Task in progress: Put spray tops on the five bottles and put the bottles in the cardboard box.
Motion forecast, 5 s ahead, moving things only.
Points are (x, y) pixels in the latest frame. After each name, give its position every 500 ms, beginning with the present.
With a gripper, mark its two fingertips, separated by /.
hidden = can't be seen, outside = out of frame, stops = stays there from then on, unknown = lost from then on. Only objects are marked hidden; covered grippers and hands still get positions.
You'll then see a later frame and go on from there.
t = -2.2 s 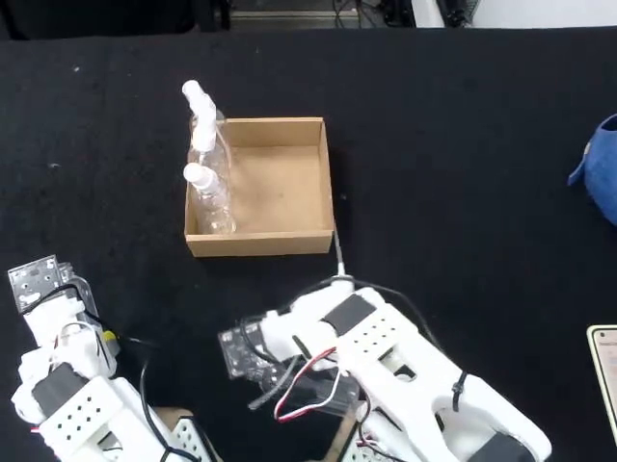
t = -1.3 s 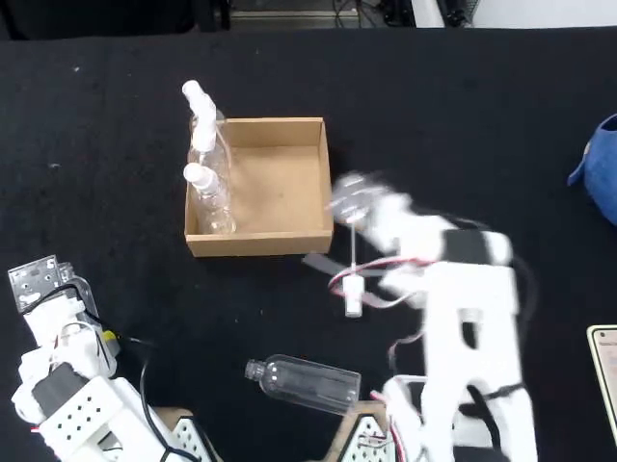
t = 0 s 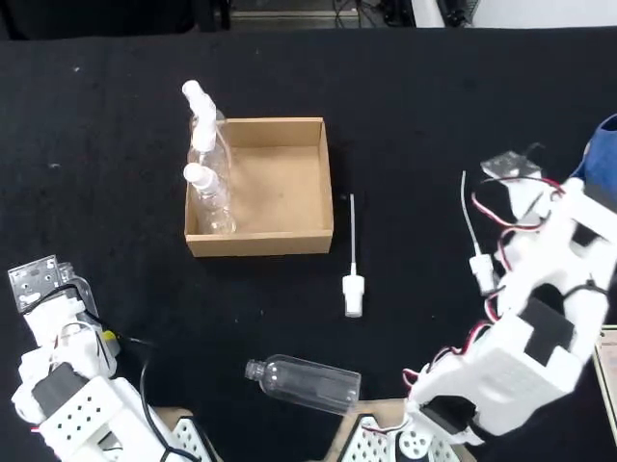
white spray top with curved tube: (478, 244) (477, 248) (475, 253) (475, 255) hidden hidden hidden hidden (481, 220) (452, 153) (446, 106)
clear plastic bottle: (74, 299) (74, 299) (74, 299) (74, 299) (74, 299) (74, 299) (74, 299) (74, 299) (49, 272) (49, 224) (144, 206)
left gripper: (67, 308)/(98, 310) (67, 308)/(98, 310) (67, 308)/(97, 310) (67, 308)/(98, 310) (67, 308)/(98, 310) (67, 308)/(98, 310) (67, 308)/(98, 310) (67, 308)/(99, 310) (40, 274)/(75, 271) (37, 218)/(79, 212) (129, 202)/(176, 208)
right gripper: (475, 264)/(493, 260) (478, 265)/(496, 260) (469, 264)/(490, 243) (472, 262)/(494, 235) (474, 257)/(500, 238) (476, 251)/(506, 244) (478, 248)/(503, 242) (481, 238)/(501, 230) (472, 189)/(495, 187) (451, 121)/(479, 123) (443, 73)/(479, 78)

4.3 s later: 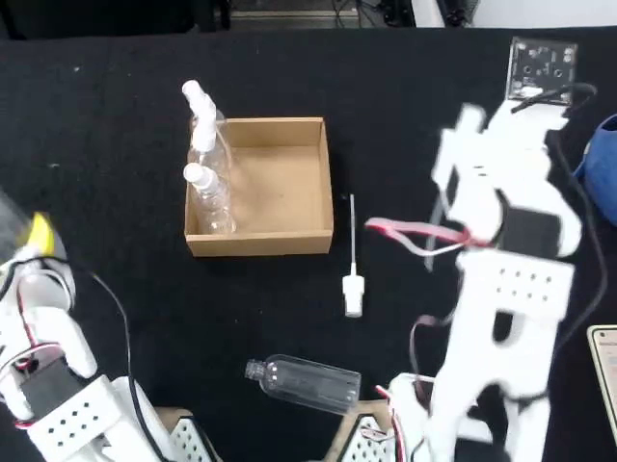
white spray top with curved tube: (455, 171) (448, 125) (442, 78) (438, 48) (447, 85) (410, 73) (373, 61) (337, 60) (324, 72) (334, 83) (319, 98)
clear plastic bottle: (12, 231) (106, 213) (201, 195) (277, 182) (277, 186) stops
left gripper: (0, 224)/(40, 214) (92, 208)/(137, 210) (184, 192)/(235, 206) (257, 180)/(313, 204) (256, 183)/(312, 207) stops
right gripper: (454, 140)/(479, 142) (446, 92)/(479, 96) (438, 45)/(478, 50) (432, 17)/(481, 24) (431, 70)/(495, 77) (393, 60)/(455, 63) (355, 50)/(414, 50) (317, 51)/(376, 45) (302, 65)/(363, 55) (313, 74)/(375, 65) (300, 87)/(353, 74)

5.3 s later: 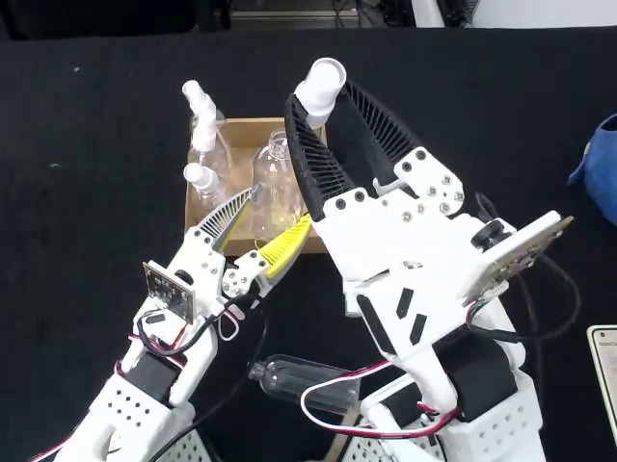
white spray top with curved tube: (310, 108) (281, 133) (281, 135) (281, 135) (281, 135) (281, 175) (284, 236) stops
clear plastic bottle: (278, 189) (278, 189) (278, 189) (279, 189) (278, 188) (277, 220) (279, 275) (281, 286) stops
left gripper: (259, 184)/(314, 210) (259, 184)/(314, 210) (259, 184)/(314, 210) (259, 184)/(314, 210) (258, 184)/(314, 209) (258, 184)/(310, 207) (258, 184)/(300, 207) (250, 184)/(286, 203) (183, 186)/(222, 190) (93, 201)/(134, 195) (78, 230)/(116, 220)
right gripper: (292, 94)/(340, 80) (284, 88)/(329, 62) (291, 133)/(333, 110) (270, 191)/(324, 151) (248, 205)/(311, 153) (241, 200)/(294, 156) (260, 196)/(291, 172) (307, 192)/(326, 182) (315, 214)/(340, 196) (287, 250)/(324, 225) (265, 266)/(310, 247)

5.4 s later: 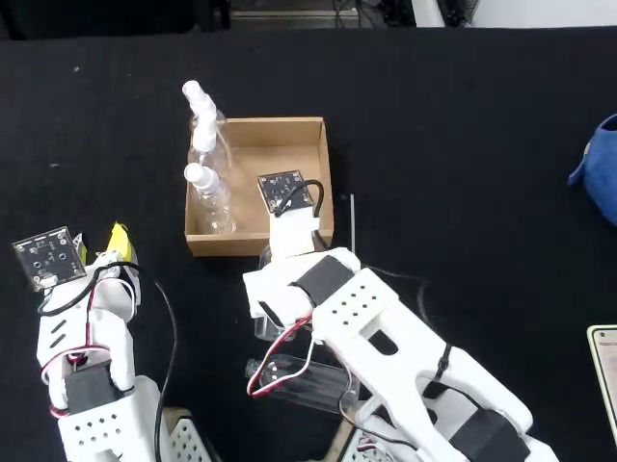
white spray top with curved tube: hidden (269, 239) (270, 244) (272, 235) (276, 207) (282, 160) (292, 122) (282, 111) (290, 108) (292, 115) (292, 117)
clear plastic bottle: (277, 286) (275, 287) (275, 293) (279, 284) (283, 260) (288, 211) (290, 167) (287, 155) (291, 150) (292, 155) (292, 157)
right gripper: (258, 276)/(304, 264) (255, 271)/(298, 263) (258, 278)/(297, 269) (259, 271)/(300, 260) (260, 250)/(303, 230) (261, 204)/(308, 179) (262, 157)/(315, 136) (261, 146)/(306, 129) (267, 136)/(310, 120) (268, 140)/(310, 125) (268, 142)/(309, 127)

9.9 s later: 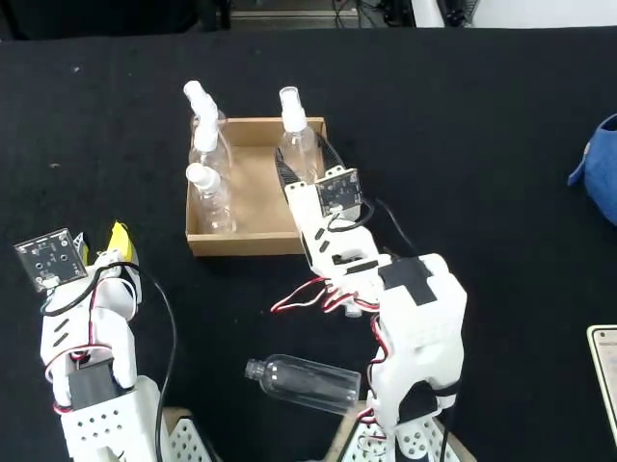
white spray top with curved tube: (296, 124) (302, 123) (304, 127) (314, 119) (300, 124) (401, 85) (501, 46) (530, 90) (553, 126) (555, 130) (557, 134)
clear plastic bottle: (302, 161) (305, 159) (308, 163) (312, 159) (301, 162) (395, 131) (490, 100) (512, 136) (530, 165) stops
left gripper: (82, 232)/(118, 222) (82, 232)/(118, 222) (82, 232)/(118, 222) (82, 232)/(118, 222) (82, 232)/(118, 222) (82, 232)/(118, 222) (82, 232)/(118, 222) (82, 232)/(118, 221) (82, 231)/(117, 220) (80, 227)/(115, 215) (77, 223)/(112, 211)
right gripper: (278, 147)/(317, 132) (282, 147)/(323, 131) (282, 150)/(324, 134) (288, 148)/(334, 132) (279, 151)/(319, 134) (370, 115)/(420, 108) (461, 80)/(521, 82) (494, 112)/(546, 122) (520, 138)/(566, 154) stops

